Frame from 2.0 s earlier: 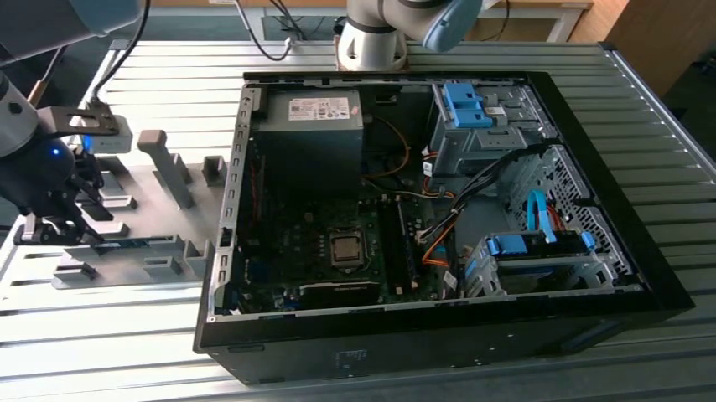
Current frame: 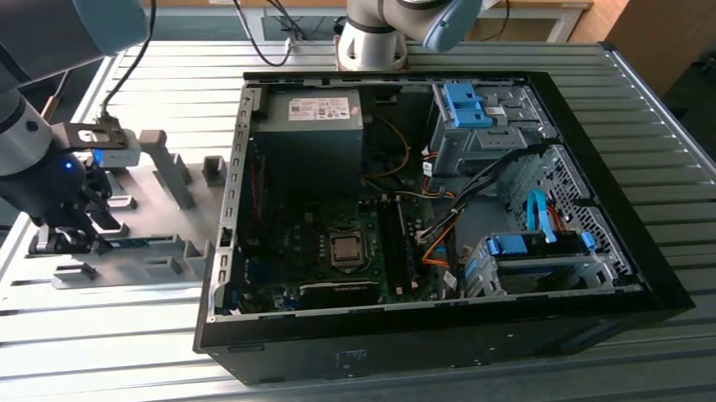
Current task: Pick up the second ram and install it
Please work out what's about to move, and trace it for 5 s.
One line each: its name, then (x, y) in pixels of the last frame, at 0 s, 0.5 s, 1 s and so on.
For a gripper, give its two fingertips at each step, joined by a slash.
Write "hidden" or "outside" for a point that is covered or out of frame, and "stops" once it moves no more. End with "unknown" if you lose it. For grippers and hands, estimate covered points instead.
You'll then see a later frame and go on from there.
gripper: (112, 233)/(105, 254) (112, 237)/(106, 252) (113, 238)/(107, 254) (115, 239)/(110, 255) (117, 240)/(112, 256) (119, 240)/(113, 256) (118, 243)/(115, 254) stops

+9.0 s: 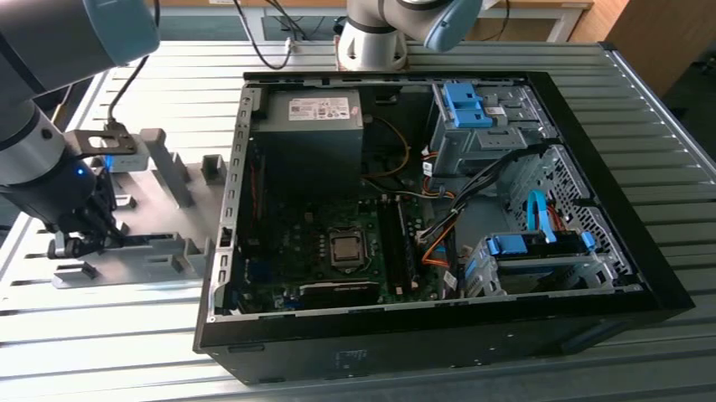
green RAM stick: (121, 242) (118, 240) (116, 237) (114, 235) (113, 234) (111, 232) stops
gripper: (117, 247)/(116, 250) (115, 245)/(114, 248) (113, 243)/(112, 245) (111, 240)/(110, 243) (108, 238)/(107, 241) stops

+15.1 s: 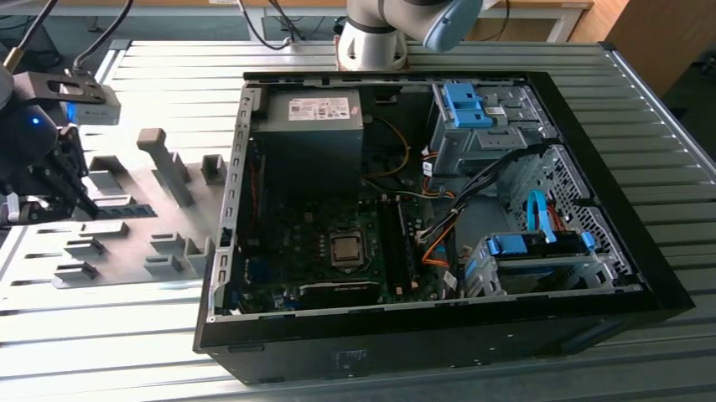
green RAM stick: (96, 213) (94, 211) (93, 209) (92, 208) (92, 207) (91, 206) (90, 205) (88, 203) (87, 201) stops
gripper: (90, 220)/(89, 223) (89, 218)/(88, 221) (87, 217)/(86, 220) (86, 216)/(85, 219) (85, 215)/(84, 218) (84, 214)/(83, 217) (82, 212)/(81, 215) (81, 211)/(80, 214) (79, 209)/(78, 212) stops

